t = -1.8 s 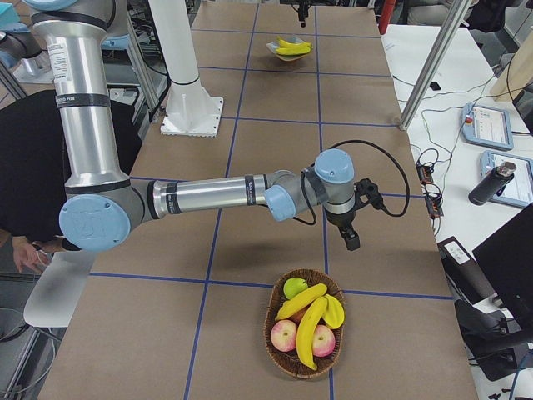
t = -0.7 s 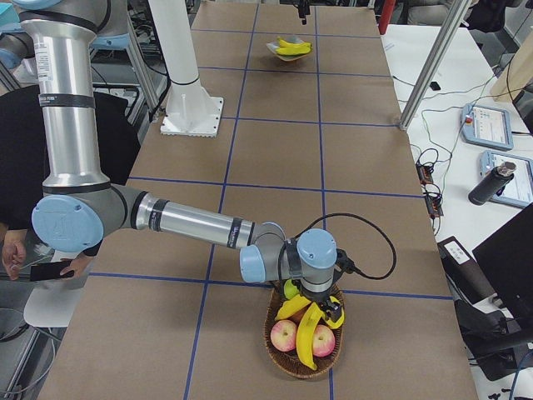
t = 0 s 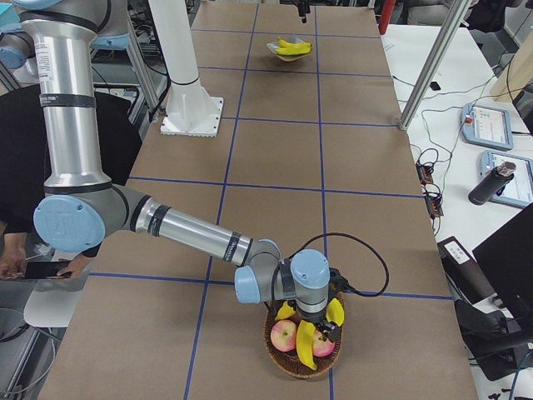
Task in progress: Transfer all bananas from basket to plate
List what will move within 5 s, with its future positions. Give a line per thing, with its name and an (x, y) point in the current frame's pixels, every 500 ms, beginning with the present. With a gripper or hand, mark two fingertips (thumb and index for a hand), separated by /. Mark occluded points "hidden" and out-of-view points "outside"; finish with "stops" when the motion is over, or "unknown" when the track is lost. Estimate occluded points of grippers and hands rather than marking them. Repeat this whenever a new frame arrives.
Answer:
long curved yellow banana: (308, 331) (308, 331) (308, 331) (308, 331) (311, 330) (318, 328) (325, 327) (346, 287) (356, 240) (345, 177) (335, 127)
hand on the left: (22, 268)/(4, 276) (15, 258)/(2, 266) (8, 247)/(1, 256) (6, 246)/(0, 255) (8, 249)/(0, 258) outside outside outside outside outside outside
hand on the right: (57, 273)/(58, 280) (50, 275)/(51, 284) (42, 277)/(43, 287) (38, 280)/(40, 290) (44, 284)/(45, 294) (57, 290)/(56, 302) (69, 297)/(67, 311) (70, 298)/(67, 312) (71, 288)/(68, 301) (76, 257)/(69, 262) (78, 238)/(69, 239)
robot's left gripper: (311, 24)/(308, 32) (311, 24)/(308, 32) (311, 24)/(307, 32) (311, 24)/(308, 32) (311, 24)/(308, 32) (311, 24)/(308, 32) (311, 23)/(307, 32) (311, 24)/(307, 32) (310, 25)/(306, 33) (315, 25)/(311, 32) (315, 34)/(313, 37)
robot's right gripper: (301, 316)/(325, 337) (300, 320)/(322, 340) (303, 316)/(323, 335) (302, 317)/(321, 336) (303, 318)/(319, 333) (310, 316)/(321, 326) (323, 309)/(335, 320) (345, 285)/(358, 297) (361, 230)/(371, 242) (351, 161)/(357, 172) (338, 113)/(339, 124)

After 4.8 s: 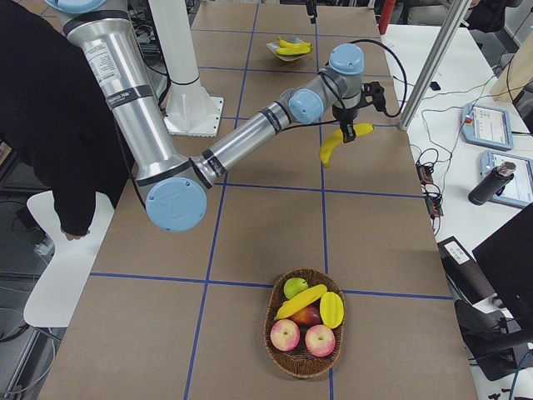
long curved yellow banana: (338, 139) (331, 109) (321, 84) (309, 70) (303, 62) (298, 55) (296, 51) (296, 50) (293, 51) (289, 52) (285, 52)
robot's left gripper: (318, 27)/(316, 32) (312, 41)/(308, 40) (305, 47)/(300, 40) (298, 54)/(291, 45) (294, 56)/(286, 46) (289, 59)/(280, 48) (284, 61)/(275, 50) (279, 61)/(273, 54) stops
robot's right gripper: (343, 128)/(346, 139) (330, 95)/(330, 107) (319, 73)/(318, 85) (308, 55)/(306, 67) (298, 46)/(296, 58) (295, 42)/(293, 54) (295, 41)/(293, 53) (295, 40)/(293, 52) (296, 38)/(295, 53) (298, 31)/(296, 56) (312, 46)/(310, 71)

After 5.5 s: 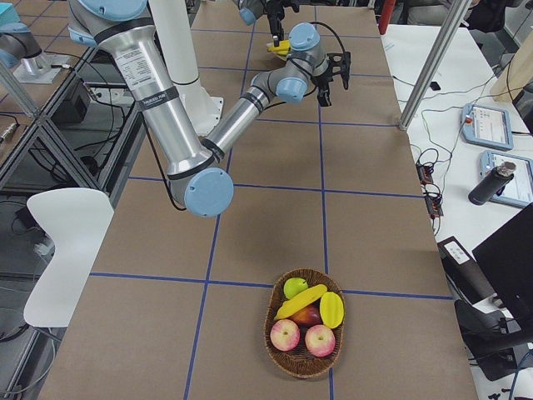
long curved yellow banana: (284, 47) (291, 35) (298, 22) (302, 18) (304, 20) (304, 27) (302, 30) (299, 34) (297, 37) stops
robot's left gripper: (282, 57)/(279, 54) (294, 46)/(293, 44) (295, 36)/(294, 37) (298, 32)/(296, 35) (299, 36)/(297, 40) (298, 40)/(296, 44) (295, 43)/(293, 46) (293, 44)/(289, 49) (295, 41)/(289, 48) (297, 38)/(290, 45) (301, 32)/(294, 38)
robot's right gripper: (331, 81)/(329, 103) (339, 124)/(341, 146) (341, 168)/(349, 192) (340, 193)/(351, 218) (339, 206)/(351, 232) (338, 208)/(350, 234) (338, 209)/(350, 235) (338, 209)/(350, 235) (338, 209)/(350, 235) (337, 211)/(349, 237) (327, 234)/(341, 260)

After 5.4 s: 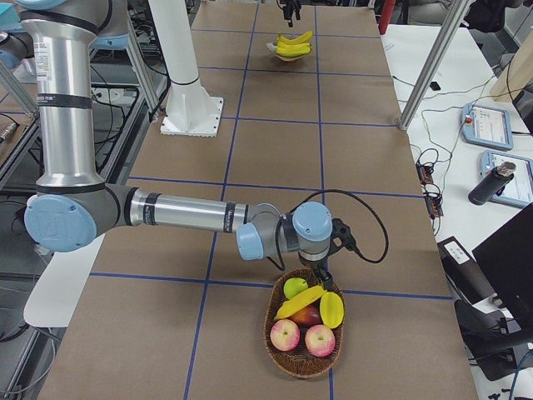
straighter yellow banana: (301, 301) (301, 301) (301, 301) (301, 301) (301, 302) (303, 299) (306, 295) (327, 256) (349, 215) (356, 171) (348, 123)
robot's right gripper: (308, 255)/(324, 281) (289, 284)/(306, 309) (289, 295)/(303, 321) (289, 292)/(301, 316) (287, 294)/(298, 315) (289, 298)/(297, 314) (296, 293)/(302, 304) (312, 275)/(319, 287) (343, 232)/(351, 242) (344, 171)/(352, 180) (338, 115)/(343, 124)

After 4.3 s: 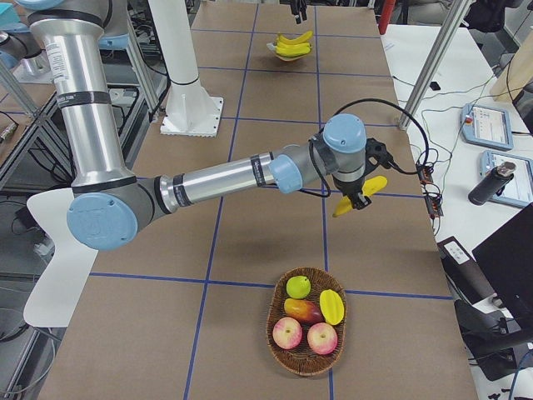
straighter yellow banana: (360, 194) (352, 147) (344, 99) (333, 68) (317, 52) (311, 46) (305, 40) (302, 37) stops
robot's left gripper: (308, 29)/(302, 32) (306, 35)/(303, 33) (301, 35)/(301, 27) (300, 40)/(302, 30) (304, 42)/(307, 32) (307, 44)/(311, 33) (310, 43)/(315, 30) (313, 46)/(318, 33) (311, 46)/(315, 37) (311, 46)/(312, 40) (311, 47)/(312, 41)
robot's right gripper: (348, 201)/(356, 210) (342, 140)/(348, 149) (332, 93)/(336, 102) (320, 72)/(323, 81) (306, 56)/(309, 65) (297, 47)/(300, 56) (292, 46)/(295, 55) (288, 42)/(291, 50) (287, 41)/(291, 50) (287, 41)/(290, 50) (284, 36)/(291, 54)

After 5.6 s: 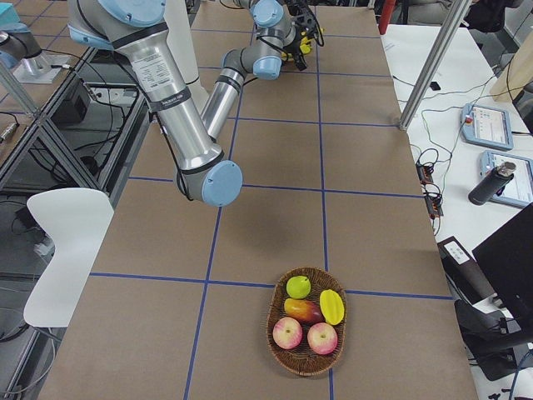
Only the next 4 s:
straighter yellow banana: (300, 36) (299, 35) (299, 33) (302, 29) (301, 30) (294, 37) (288, 43) stops
robot's left gripper: (311, 50)/(312, 45) (307, 50)/(307, 47) (309, 43)/(308, 42) (314, 39)/(312, 42) (307, 39)/(304, 43) (302, 46)/(297, 49) (300, 49)/(294, 54) (303, 46)/(292, 54) (311, 29)/(303, 36)
robot's right gripper: (302, 49)/(309, 70) (333, 92)/(342, 112) (354, 151)/(368, 170) (356, 199)/(374, 219) (344, 226)/(365, 247) (342, 230)/(362, 252) (342, 230)/(363, 252) (342, 230)/(363, 252) (342, 246)/(361, 270)

